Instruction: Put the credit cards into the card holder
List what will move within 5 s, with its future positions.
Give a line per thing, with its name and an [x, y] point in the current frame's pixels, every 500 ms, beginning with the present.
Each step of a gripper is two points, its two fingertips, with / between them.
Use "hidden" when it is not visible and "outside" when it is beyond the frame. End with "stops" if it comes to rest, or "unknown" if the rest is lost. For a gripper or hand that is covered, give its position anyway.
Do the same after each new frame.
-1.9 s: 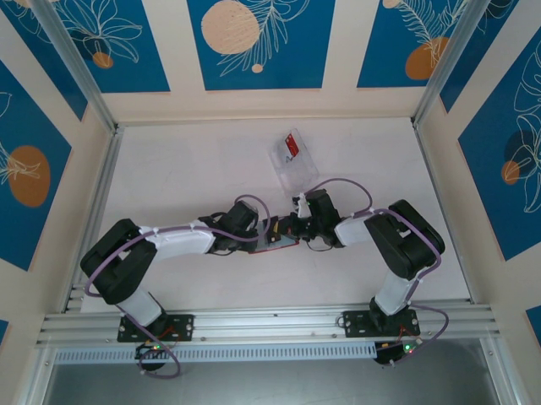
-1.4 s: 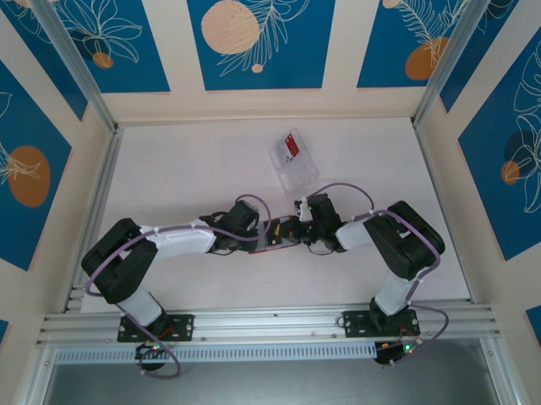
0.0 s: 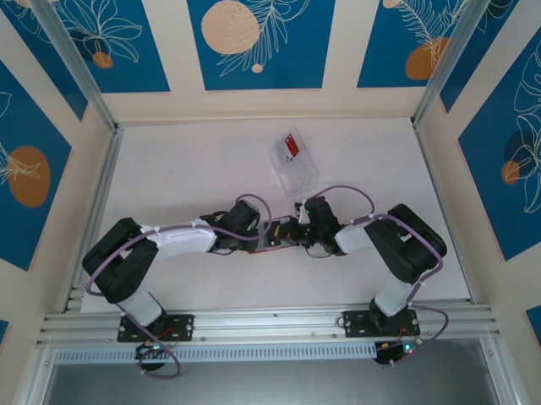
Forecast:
black credit card: [273, 234] [268, 235] [264, 235] [265, 235] [264, 235] [264, 235] [263, 236] [260, 238] [258, 238] [256, 237] [252, 237]
robot's right gripper: [277, 235]/[277, 235] [274, 235]/[274, 235] [266, 236]/[266, 236] [267, 236]/[275, 238] [280, 238]/[281, 238] [277, 231]/[277, 231] [273, 234]/[274, 234] [267, 234]/[268, 234] [266, 234]/[266, 235] [266, 234]/[266, 235] [259, 235]/[264, 235]

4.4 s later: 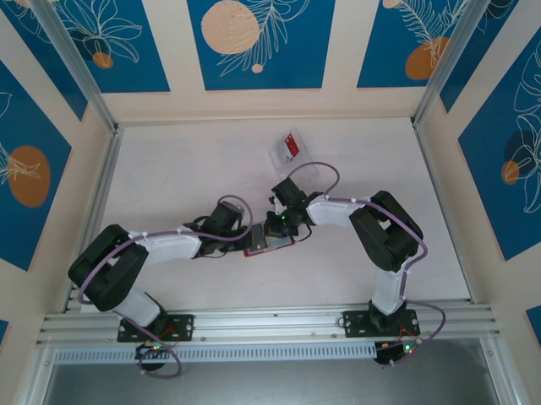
robot's left gripper: [247, 240]/[250, 240] [243, 240]/[247, 239] [235, 242]/[235, 242] [236, 244]/[236, 244] [237, 244]/[237, 244] [238, 243]/[238, 243] [238, 242]/[238, 242] [239, 242]/[239, 242] [233, 241]/[239, 240] [238, 240]/[249, 241] [239, 246]/[250, 248]
robot's right gripper: [266, 235]/[266, 235] [260, 234]/[266, 235] [259, 236]/[263, 236] [256, 234]/[264, 236] [267, 232]/[271, 232] [277, 227]/[279, 227] [266, 231]/[268, 231] [248, 234]/[255, 236] [240, 233]/[249, 235] [235, 232]/[243, 234] [235, 231]/[243, 234]

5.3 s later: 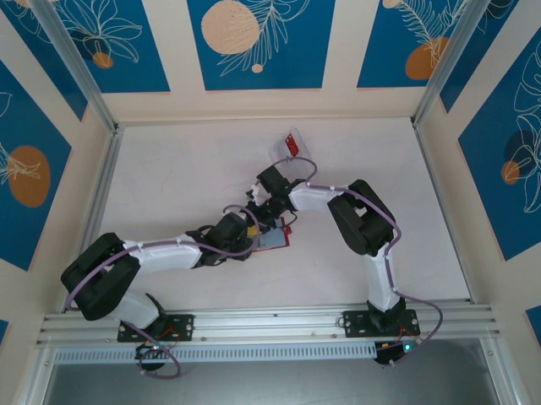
robot's left gripper: [237, 244]/[248, 246] [239, 243]/[249, 245] [237, 242]/[248, 244] [243, 233]/[253, 233] [241, 236]/[248, 237] [245, 236]/[252, 236] [250, 234]/[256, 235] stops
robot's right gripper: [236, 229]/[245, 232] [242, 204]/[252, 208] [263, 221]/[267, 222] [276, 235]/[277, 235] [277, 235]/[279, 235] [282, 217]/[288, 218] [297, 140]/[306, 141] [293, 141]/[302, 141] [289, 140]/[297, 140] stops

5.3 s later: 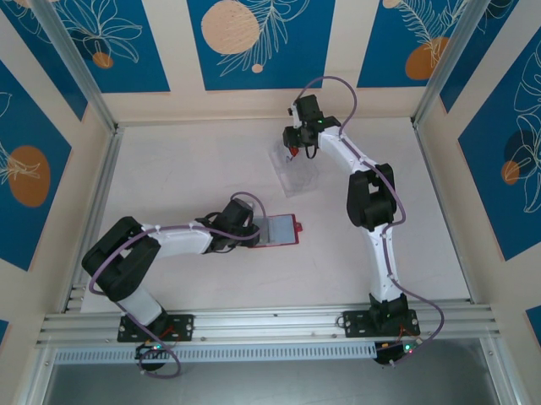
red credit card: [292, 145] [292, 145] [292, 145] hidden [291, 145] [292, 145] [292, 145] [291, 145] [289, 144] [288, 140] [284, 164]
robot's right gripper: [288, 140]/[296, 139] [287, 140]/[295, 139] [287, 141]/[294, 140] [286, 147]/[293, 145] [287, 140]/[291, 139] [287, 143]/[295, 141] [290, 142]/[297, 140] [287, 145]/[295, 143] [289, 147]/[292, 146] [288, 137]/[289, 137] [295, 153]/[296, 153]

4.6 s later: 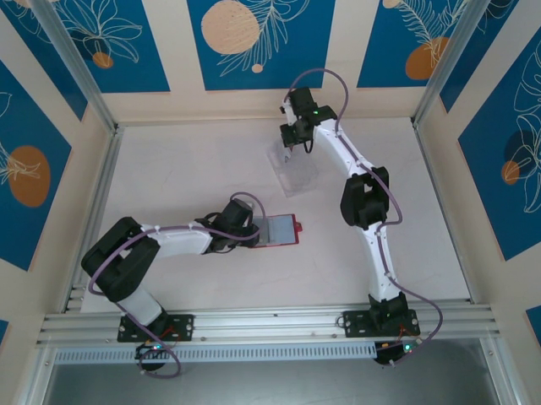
red credit card: [287, 139] [283, 170] [278, 202] [274, 221] [272, 225] [273, 228] [273, 230] [273, 232] [272, 232] [270, 233] [266, 234]
robot's right gripper: [289, 138]/[289, 138] [292, 162]/[292, 162] [287, 224]/[287, 224] [278, 222]/[278, 222] [276, 226]/[276, 226] [276, 229]/[277, 229] [276, 229]/[276, 229] [275, 232]/[276, 233] [273, 233]/[274, 233] [273, 235]/[273, 235] [268, 236]/[268, 236]

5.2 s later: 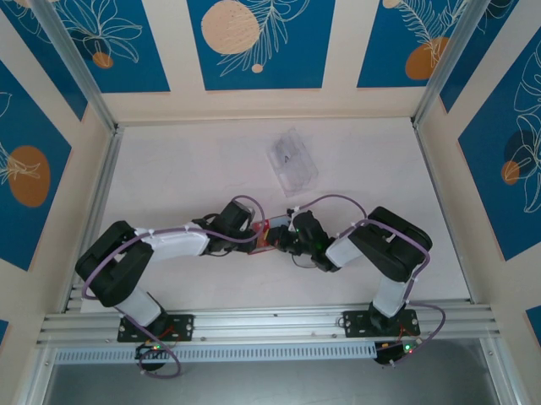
robot's right gripper: [265, 236]/[266, 236] [263, 237]/[270, 239] [265, 236]/[277, 239] [273, 224]/[274, 224] [275, 232]/[276, 232] [269, 231]/[269, 231] [271, 235]/[271, 235] [283, 216]/[283, 216] [282, 227]/[283, 227] [263, 230]/[264, 230] [255, 233]/[259, 235]

